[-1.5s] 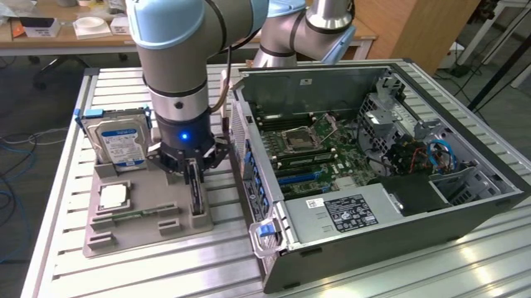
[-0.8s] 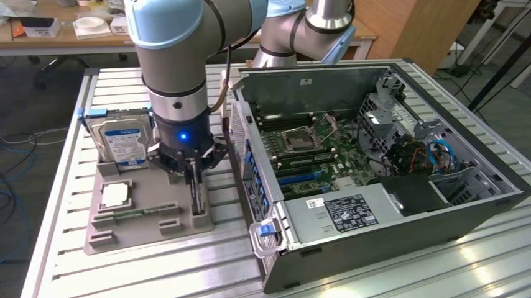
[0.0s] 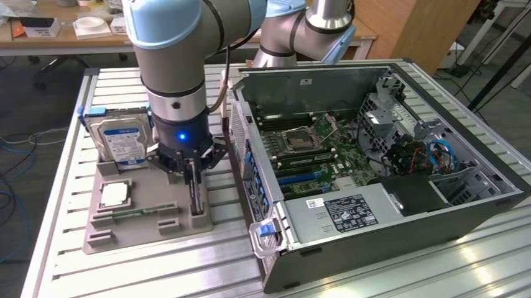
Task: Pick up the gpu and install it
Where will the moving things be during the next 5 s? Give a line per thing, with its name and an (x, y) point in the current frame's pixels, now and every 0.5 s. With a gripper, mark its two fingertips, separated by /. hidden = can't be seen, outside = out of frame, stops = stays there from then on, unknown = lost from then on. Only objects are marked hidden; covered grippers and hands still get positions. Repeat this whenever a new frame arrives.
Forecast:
graphics card: (195, 186) (195, 186) (195, 186) (195, 186) (195, 185) (194, 181) (193, 177) (192, 174) (191, 170) stops
gripper: (197, 181)/(188, 182) (197, 181)/(188, 182) (197, 181)/(188, 182) (197, 181)/(188, 182) (197, 181)/(188, 182) (197, 178)/(188, 179) (196, 174)/(187, 175) (196, 170)/(186, 171) (195, 164)/(186, 165) stops

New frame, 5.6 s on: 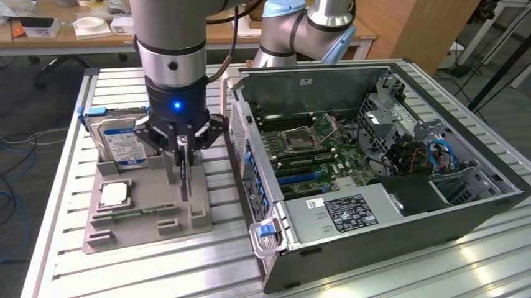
graphics card: (185, 167) (183, 160) (182, 153) (180, 142) (179, 131) (177, 121) (176, 115) (175, 111) (175, 107) (177, 105) (182, 104)
gripper: (189, 163)/(179, 163) (188, 158)/(178, 158) (187, 150)/(177, 150) (186, 140)/(175, 140) (185, 130)/(173, 130) (183, 119)/(171, 119) (182, 106)/(169, 106) stops

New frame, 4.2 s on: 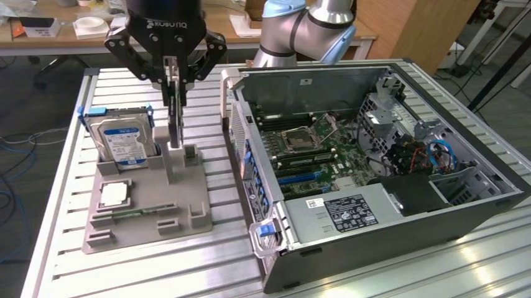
graphics card: (174, 105) (179, 105) (184, 104) (189, 104) (194, 103) (200, 103) (205, 102) (209, 102) (213, 102) (217, 102) (220, 101)
gripper: (181, 103)/(169, 103) (182, 103)/(170, 103) (182, 103)/(170, 103) (191, 102)/(179, 102) (200, 102)/(188, 102) (205, 101)/(193, 101) (209, 101)/(197, 101) (212, 101)/(201, 101) (216, 100)/(204, 100) (219, 100)/(208, 100) (223, 100)/(211, 100)

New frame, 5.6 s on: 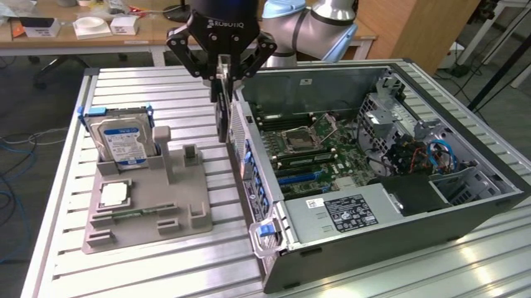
graphics card: (224, 101) (228, 100) (231, 100) (234, 100) (237, 100) (240, 99) (242, 99) (245, 99) (247, 99) (250, 99) (253, 99)
gripper: (226, 100)/(214, 100) (229, 99)/(218, 99) (233, 99)/(221, 99) (236, 99)/(224, 99) (238, 99)/(227, 99) (241, 98)/(230, 98) (243, 98)/(232, 98) (246, 98)/(235, 98) (248, 98)/(237, 98) (250, 98)/(239, 98) (253, 97)/(242, 97)

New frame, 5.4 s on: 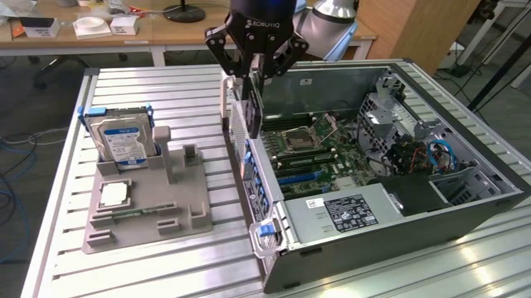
graphics card: (255, 99) (257, 98) (260, 98) (262, 98) (265, 98) (267, 98) (269, 97) (272, 97) (274, 97) (277, 97) (280, 96)
gripper: (255, 97)/(244, 97) (257, 97)/(246, 97) (259, 97)/(249, 97) (262, 97)/(251, 97) (264, 97)/(253, 97) (266, 96)/(256, 96) (268, 96)/(258, 96) (271, 96)/(260, 96) (273, 96)/(263, 96) (275, 96)/(265, 96) (278, 95)/(268, 95)

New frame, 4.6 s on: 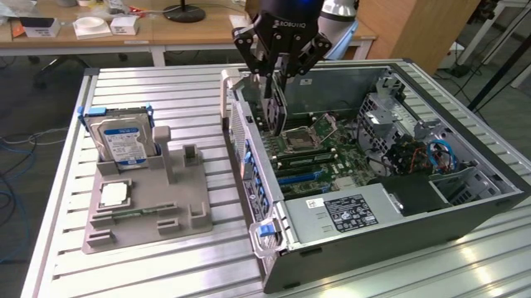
graphics card: (277, 97) (280, 96) (283, 96) (286, 96) (289, 96) (292, 96) (294, 96) (297, 95) (300, 95) (302, 95) (305, 95)
gripper: (276, 96)/(266, 96) (279, 95)/(269, 95) (282, 95)/(272, 95) (284, 95)/(274, 95) (287, 95)/(277, 95) (290, 94)/(280, 94) (293, 94)/(283, 94) (296, 94)/(286, 94) (298, 94)/(288, 94) (301, 94)/(291, 94) (303, 93)/(293, 93)

